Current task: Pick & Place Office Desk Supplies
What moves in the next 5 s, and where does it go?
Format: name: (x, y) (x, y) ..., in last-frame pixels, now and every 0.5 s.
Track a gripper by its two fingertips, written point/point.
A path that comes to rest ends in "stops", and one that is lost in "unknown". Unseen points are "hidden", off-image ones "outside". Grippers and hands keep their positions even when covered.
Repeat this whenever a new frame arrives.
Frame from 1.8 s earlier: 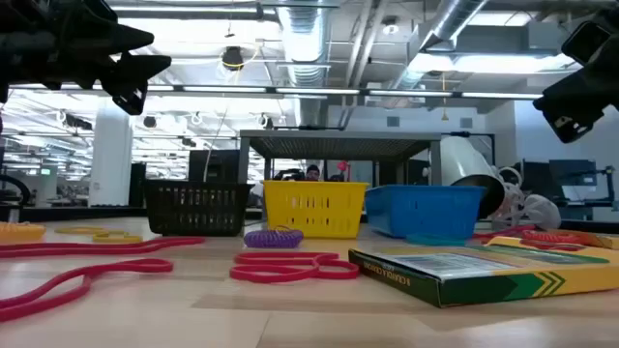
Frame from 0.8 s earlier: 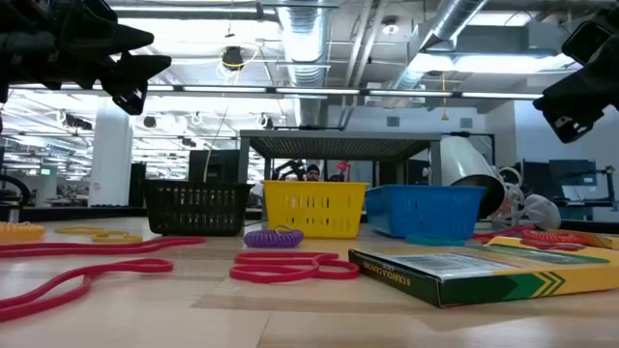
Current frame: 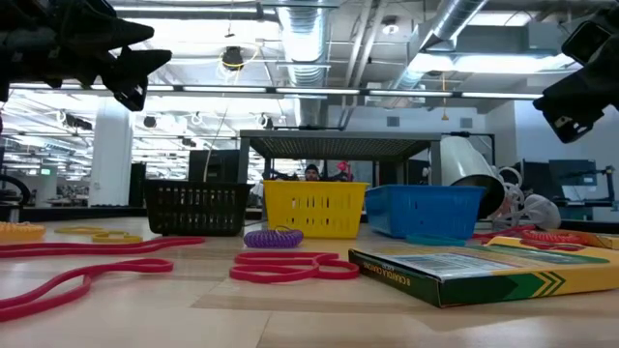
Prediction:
robot's left gripper: (171, 54)/(155, 34) (171, 52)/(155, 32) (167, 4)/outside outside outside outside outside outside outside outside outside
robot's right gripper: (544, 96)/(536, 105) (543, 92)/(535, 101) (527, 37)/(520, 50) outside outside outside (617, 17)/(605, 30) outside outside outside outside

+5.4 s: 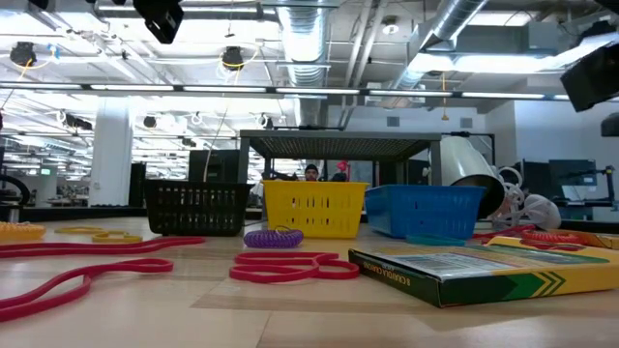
green spiral coil keychain: hidden hidden hidden hidden hidden (608, 89) (458, 22) (400, 81) (399, 155) (401, 184) (402, 187)
robot's left gripper: outside outside outside outside outside outside (211, 5)/outside stops
robot's right gripper: outside outside outside outside outside outside (451, 38)/(451, 38) (413, 104)/(413, 104) (421, 182)/(421, 182) (426, 202)/(426, 202) (427, 203)/(428, 203)

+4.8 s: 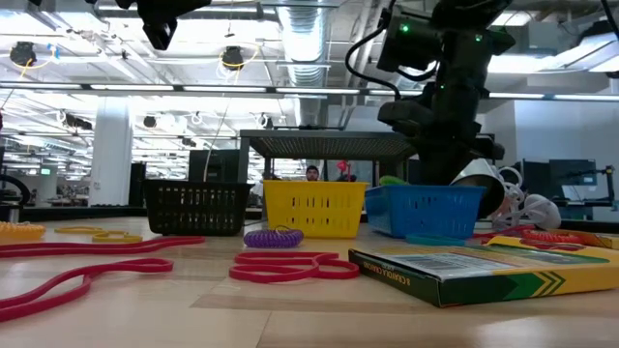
robot's right gripper: (426, 202)/(426, 202) (428, 203)/(431, 204) (418, 199)/(441, 206) (432, 117)/(450, 126) (524, 151)/(539, 150) (512, 193)/(533, 194) (517, 221)/(537, 218) (515, 240)/(537, 234) (514, 239)/(525, 236) (520, 238)/(520, 238) (523, 224)/(523, 224)

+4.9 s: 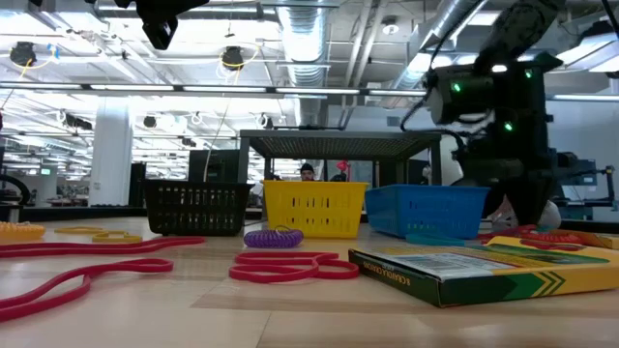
teal rubber band: (527, 231) (514, 185) (456, 126) (395, 106) (337, 98) (320, 147) (317, 176) (317, 179) (317, 180) hidden hidden
robot's right gripper: (525, 232)/(525, 232) (513, 172)/(513, 172) (448, 113)/(448, 113) (389, 88)/(389, 88) (325, 74)/(325, 74) (314, 146)/(314, 146) (316, 170)/(316, 170) (316, 170)/(316, 170) (308, 165)/(323, 176) (336, 140)/(354, 151) (466, 110)/(479, 114)

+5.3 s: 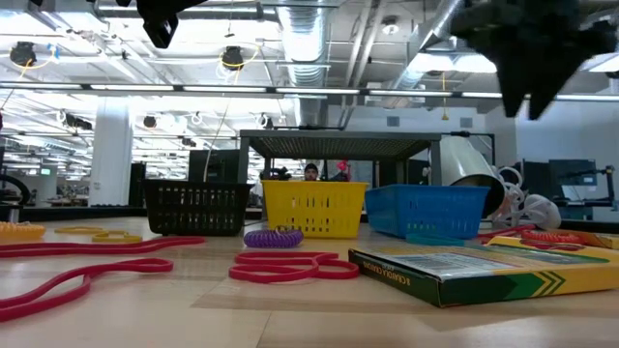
yellow and green crayon box: (600, 239) (600, 239) (600, 239) (600, 239) (600, 239) (601, 238) (603, 237) (604, 238) (603, 231) (598, 208) (581, 168)
robot's right gripper: (510, 121)/(532, 123) (547, 151)/(578, 151) (558, 193)/(600, 188) (565, 212)/(600, 206) (562, 218)/(597, 214) (549, 232)/(581, 229) (566, 240)/(587, 237) (573, 239)/(574, 239) (573, 228)/(574, 228) (563, 181)/(563, 181) (560, 118)/(560, 118)

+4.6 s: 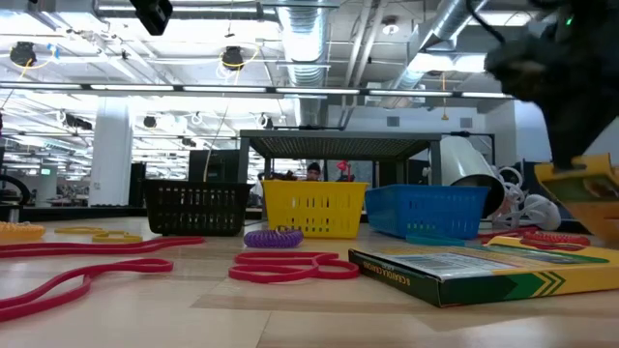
yellow and green crayon box: (597, 202) (576, 159) (519, 76) (485, 26) hidden hidden hidden hidden hidden hidden hidden
robot's right gripper: (560, 167)/(560, 167) (558, 109)/(558, 109) (517, 33)/(517, 33) outside outside outside outside outside outside outside outside

